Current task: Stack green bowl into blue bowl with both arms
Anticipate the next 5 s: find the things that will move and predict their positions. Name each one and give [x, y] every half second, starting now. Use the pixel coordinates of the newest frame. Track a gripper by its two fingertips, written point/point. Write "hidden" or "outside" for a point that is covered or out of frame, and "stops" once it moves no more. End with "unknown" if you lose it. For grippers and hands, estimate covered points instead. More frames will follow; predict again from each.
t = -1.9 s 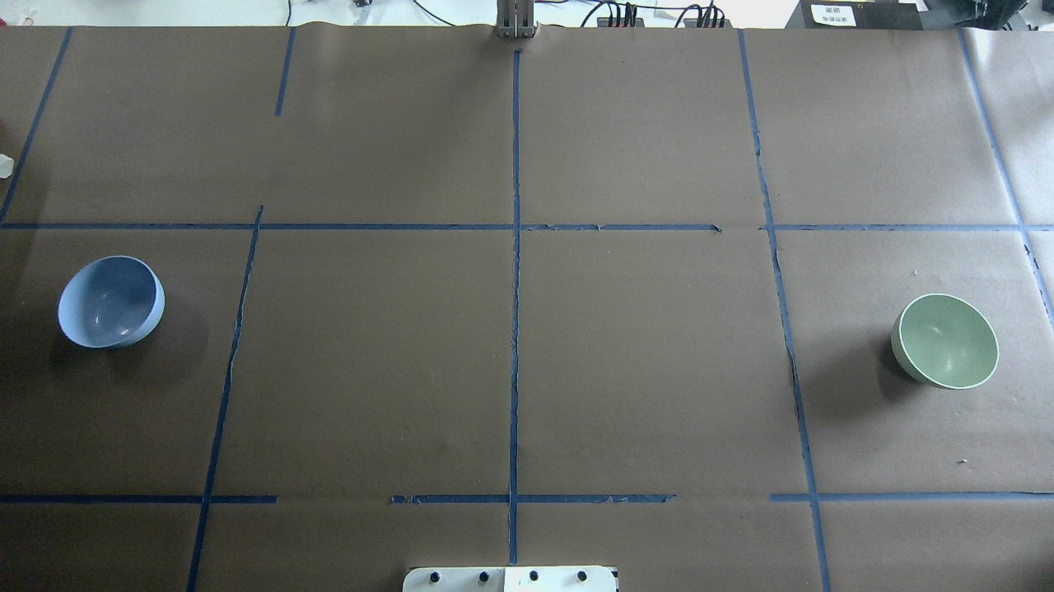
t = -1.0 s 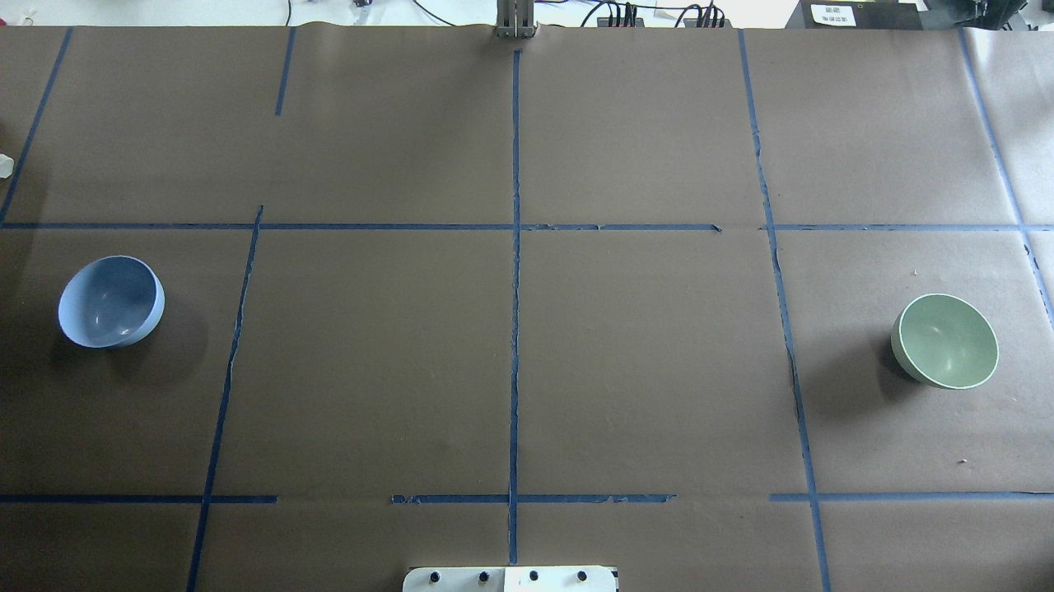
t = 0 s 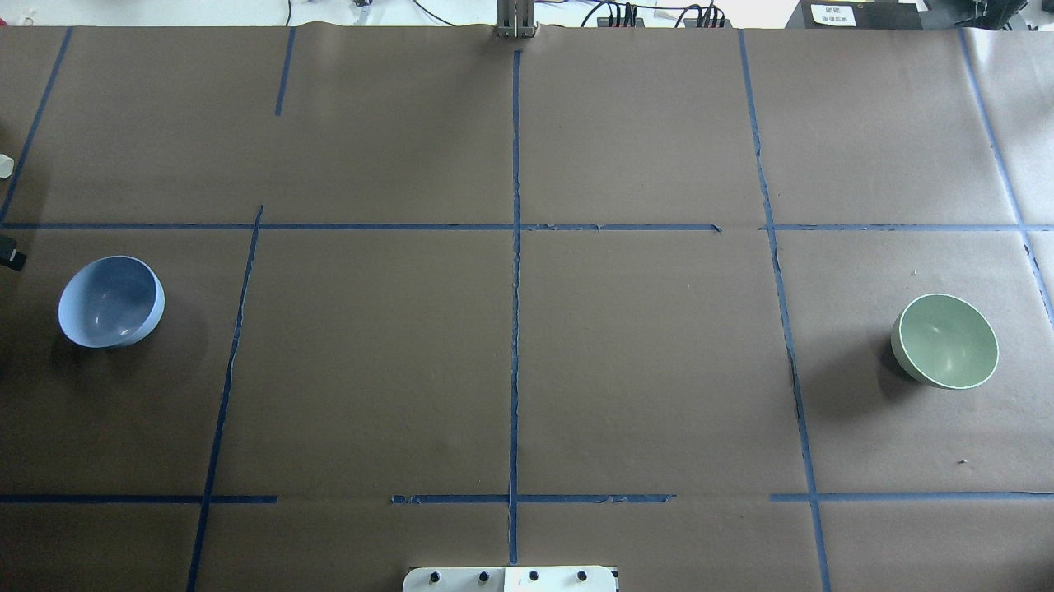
blue bowl: [112, 303] [127, 296] [143, 290] [158, 283] [359, 265] [485, 288] [509, 313] stops
robot's left gripper: outside/[20, 263] [36, 297]/[94, 302] [68, 311]/[99, 313] [122, 288]/[125, 288] [315, 249]/[318, 249] [451, 310]/[454, 309] [465, 329]/[468, 328] [463, 332]/[475, 331] [334, 281]/[396, 286] [9, 189]/[71, 211] outside
robot's right gripper: outside outside outside outside outside outside outside outside outside [1052, 239]/outside [1005, 267]/outside

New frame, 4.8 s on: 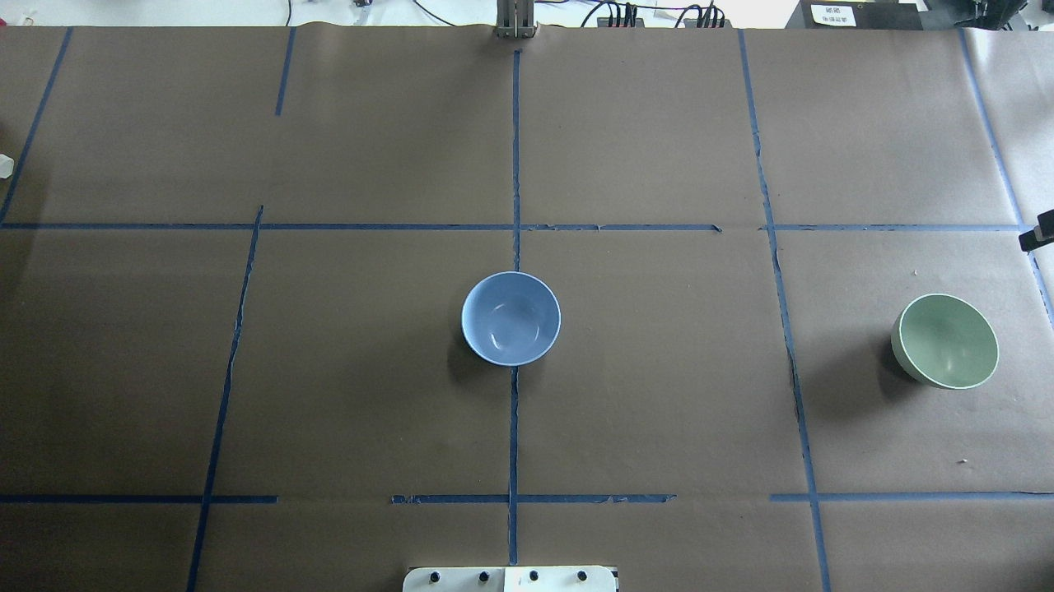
green bowl: [944, 340] [944, 340] [945, 341] [947, 342] [826, 287] [681, 256] [555, 288] [515, 316] stops
robot's right gripper: [1021, 246]/outside [984, 302]/[1041, 308] [974, 340]/[1022, 342] [972, 344]/[992, 345] [917, 311]/[919, 312] [712, 262]/[715, 263] [585, 307]/[587, 307] [557, 331]/[559, 332] [556, 332]/[560, 333] [541, 311]/[572, 320] [657, 209]/[723, 216]

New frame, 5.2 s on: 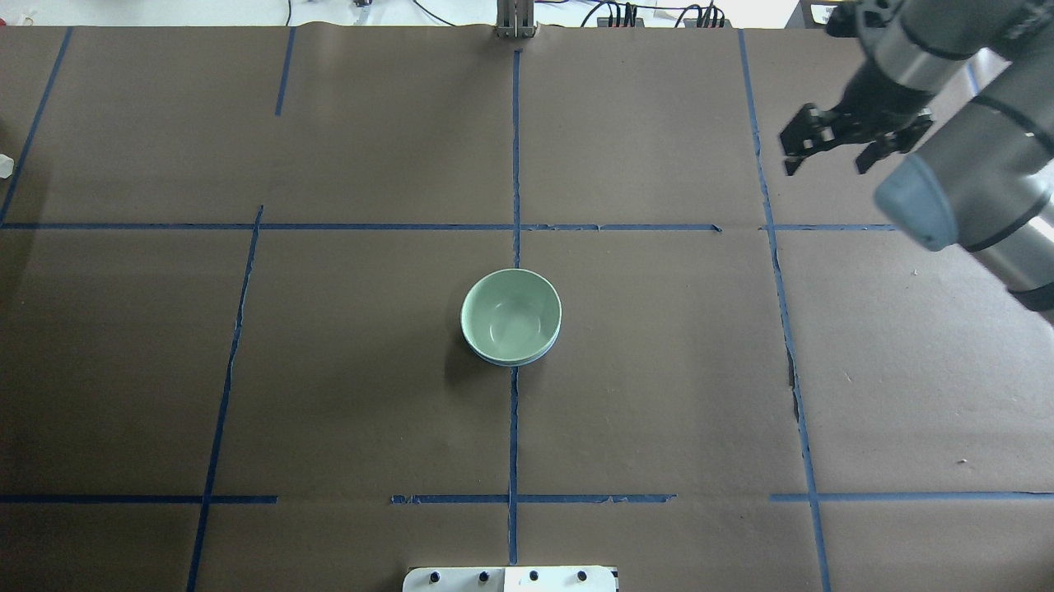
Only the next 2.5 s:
robot's right gripper: [779, 174]/[845, 172] [1046, 201]/outside outside stops

